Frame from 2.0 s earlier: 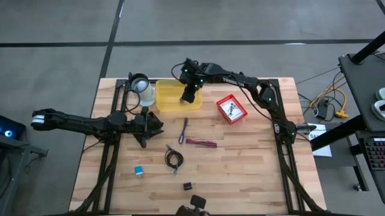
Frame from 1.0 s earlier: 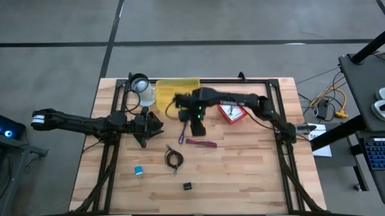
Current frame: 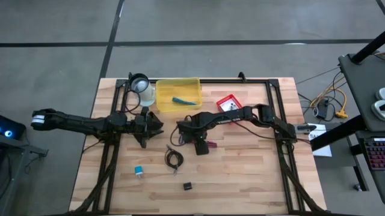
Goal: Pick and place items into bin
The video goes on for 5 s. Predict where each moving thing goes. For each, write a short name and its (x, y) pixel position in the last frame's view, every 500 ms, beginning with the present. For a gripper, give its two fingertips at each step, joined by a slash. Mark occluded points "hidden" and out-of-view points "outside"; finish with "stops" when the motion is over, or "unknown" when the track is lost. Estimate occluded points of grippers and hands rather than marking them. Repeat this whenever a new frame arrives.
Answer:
maroon bundled cable: (202, 143) (202, 141) (203, 140) (183, 97) (181, 87) (177, 91) stops
robot's right gripper: (198, 146)/(197, 141) (199, 145)/(198, 143) (199, 130)/(199, 130) (183, 103)/(183, 103) (181, 85)/(181, 84) (179, 86)/(180, 84) (182, 115)/(180, 112) (182, 134)/(177, 129) (182, 139)/(177, 133) (183, 140)/(178, 134) (183, 141)/(179, 136)

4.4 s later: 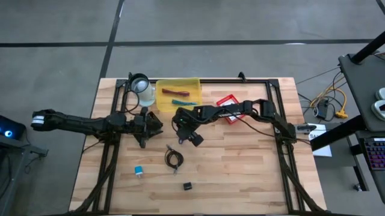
purple bundled cable: (183, 131) (183, 131) (183, 131) (183, 130) hidden (182, 96) (183, 86) (179, 88) (176, 92) (173, 96) (172, 98)
robot's right gripper: (183, 140)/(178, 134) (183, 141)/(178, 135) (185, 141)/(182, 137) (186, 133)/(186, 133) (176, 115)/(176, 114) (174, 96)/(174, 96) (176, 87)/(176, 87) (174, 86)/(174, 84) (180, 94)/(180, 90) (192, 110)/(191, 105) (210, 115)/(210, 112)

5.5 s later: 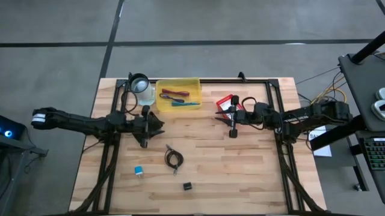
black coiled cable: (174, 159) (174, 159) (174, 159) (174, 159) (174, 159) (174, 157) (176, 148) (179, 118) (180, 96) (180, 91) (180, 91)
robot's left gripper: (165, 123)/(165, 130) (179, 133)/(178, 140) (177, 142)/(175, 150) (177, 147)/(175, 154) (176, 149)/(174, 156) (176, 152)/(175, 152) (179, 143)/(179, 143) (181, 97)/(181, 98) (172, 79)/(172, 79) (174, 76)/(175, 79) (174, 81)/(175, 85)

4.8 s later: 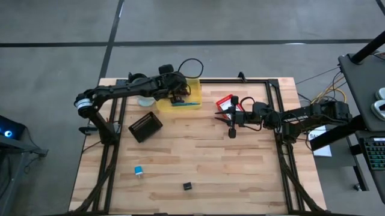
robot's left gripper: (175, 77)/(177, 82) (172, 96)/(172, 100) (165, 137)/(168, 140) (146, 155)/(150, 157) (141, 165)/(149, 167) (137, 170)/(147, 171) (135, 175)/(145, 175) (135, 172)/(145, 172) (135, 173)/(145, 172) (139, 174)/(145, 174) (155, 167)/(160, 168)

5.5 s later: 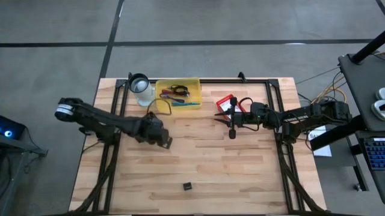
robot's left gripper: (160, 139)/(165, 141) (145, 127)/(150, 130) (141, 127)/(147, 131) (146, 125)/(153, 130) (188, 141)/(190, 150) (188, 163)/(191, 173) (191, 179)/(195, 189) (186, 181)/(190, 192) (185, 181)/(188, 191) (184, 179)/(187, 189) (183, 177)/(183, 187)

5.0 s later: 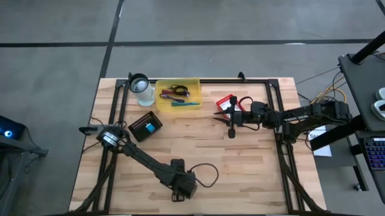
robot's left gripper: (183, 177)/(183, 187) (188, 178)/(186, 189) (191, 179)/(188, 189) (188, 181)/(187, 187) (167, 164)/(166, 169) (153, 136)/(154, 141) (138, 128)/(141, 132) (142, 126)/(144, 130) (139, 126)/(142, 132) (144, 122)/(149, 130) (180, 118)/(181, 122)

